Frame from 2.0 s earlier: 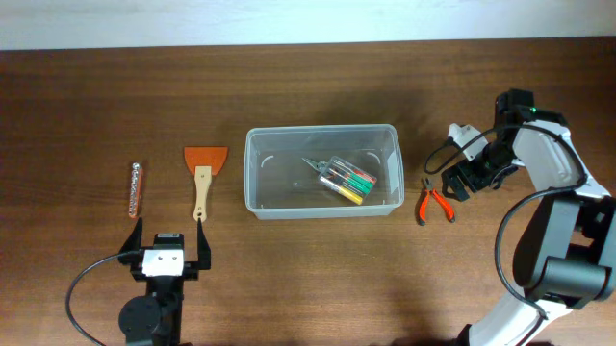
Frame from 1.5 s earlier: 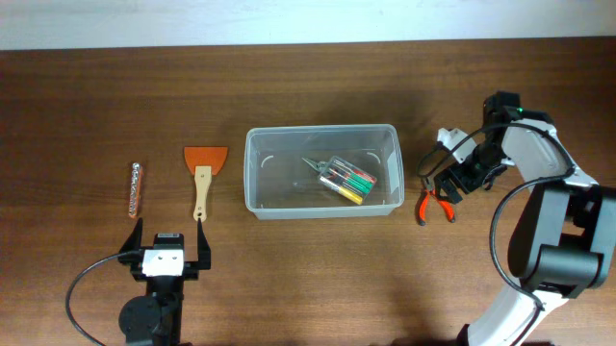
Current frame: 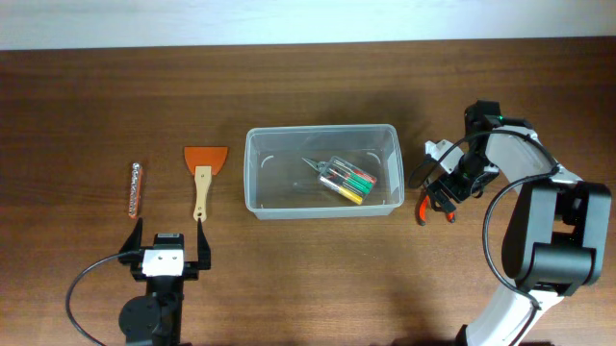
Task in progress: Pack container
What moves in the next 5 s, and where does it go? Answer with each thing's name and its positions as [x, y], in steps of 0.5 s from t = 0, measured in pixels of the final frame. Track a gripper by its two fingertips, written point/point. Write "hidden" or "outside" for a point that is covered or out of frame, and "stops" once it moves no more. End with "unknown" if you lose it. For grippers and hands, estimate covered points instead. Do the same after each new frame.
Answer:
small orange-handled pliers: [434, 202] [434, 202] [434, 202] [434, 202] [435, 201] [438, 199] [440, 198] [440, 195] [441, 193] [445, 174] [425, 130]
robot's right gripper: [435, 207]/[463, 184] [434, 210]/[463, 187] [435, 209]/[465, 186] [434, 209]/[461, 186] [439, 205]/[456, 191] [442, 201]/[452, 194] [443, 200]/[450, 195] [444, 199]/[449, 195] [445, 197]/[446, 196] [449, 178]/[449, 178] [446, 117]/[447, 116]

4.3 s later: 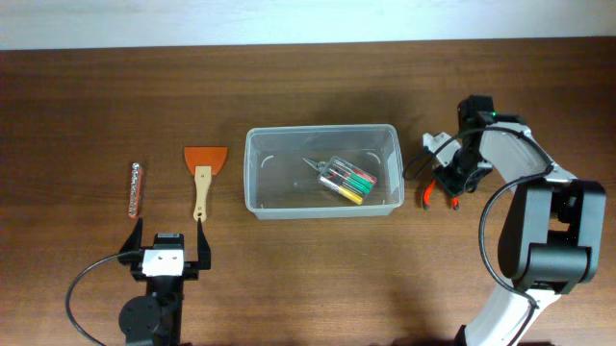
small orange-handled pliers: [442, 187] [441, 150] [398, 118] [337, 157] [326, 176] [326, 190] [313, 197] stops
robot's right gripper: [446, 189]/[446, 189] [456, 147]/[456, 147] [392, 114]/[392, 114] [333, 149]/[333, 148] [329, 167]/[329, 166] [331, 183]/[331, 181] [325, 186]/[330, 169] [327, 136]/[356, 99] [495, 94]/[553, 94] [602, 110]/outside [574, 137]/outside

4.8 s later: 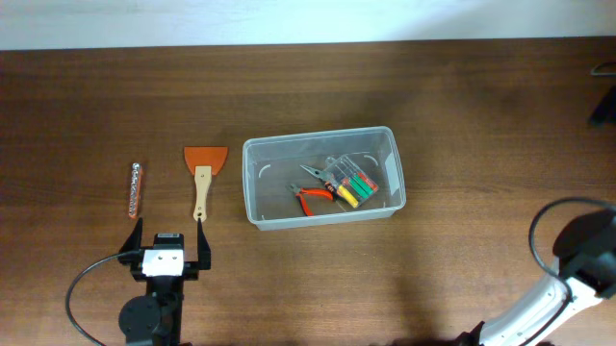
robot's left gripper: [142, 220]/[197, 221] [144, 220]/[198, 221] [121, 223]/[182, 224] [145, 187]/[197, 189] [169, 169]/[213, 164] [164, 170]/[211, 167] [175, 181]/[219, 180] [178, 172]/[220, 172] [180, 188]/[222, 187] [180, 188]/[222, 187] [172, 200]/[213, 195]
robot's right gripper: [590, 126]/outside [574, 137]/outside stops

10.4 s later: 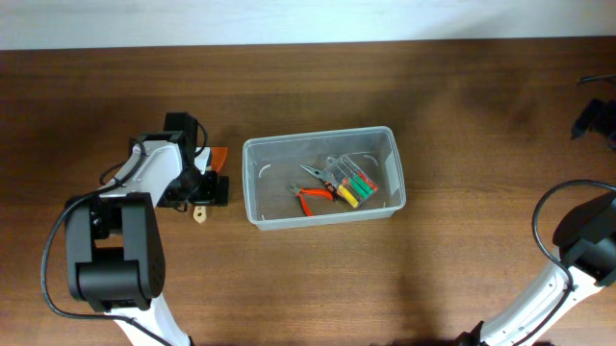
orange scraper with wooden handle: [204, 177] [204, 177] [204, 177] [204, 177] [204, 177] [204, 177] [205, 176] [204, 155] [197, 136] [250, 142] [303, 148]
robot's left gripper: [179, 204]/[221, 203] [180, 203]/[221, 202] [185, 200]/[215, 200] [190, 199]/[211, 198] [195, 197]/[208, 197] [197, 197]/[206, 197] [199, 197]/[206, 197] [198, 173]/[204, 173] [192, 154]/[198, 154] [239, 132]/[245, 135] [314, 160]/[319, 165]

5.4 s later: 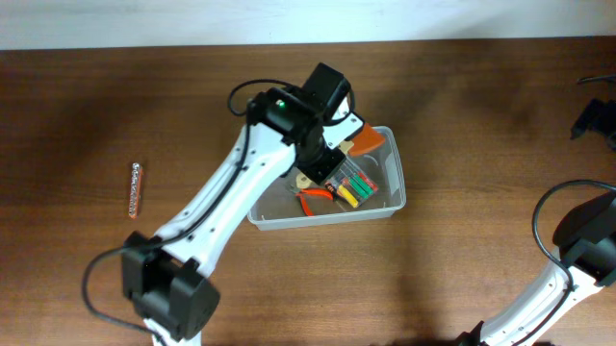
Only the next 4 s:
orange scraper with wooden handle: [345, 153] [344, 163] [344, 173] [344, 181] stops
robot's left gripper: [321, 165]/[326, 169] [322, 179]/[326, 183] [323, 188]/[328, 192] [321, 193]/[325, 196] [318, 190]/[328, 199] [322, 160]/[339, 175] [226, 118]/[271, 137] [108, 128]/[160, 122] [40, 158]/[102, 141]

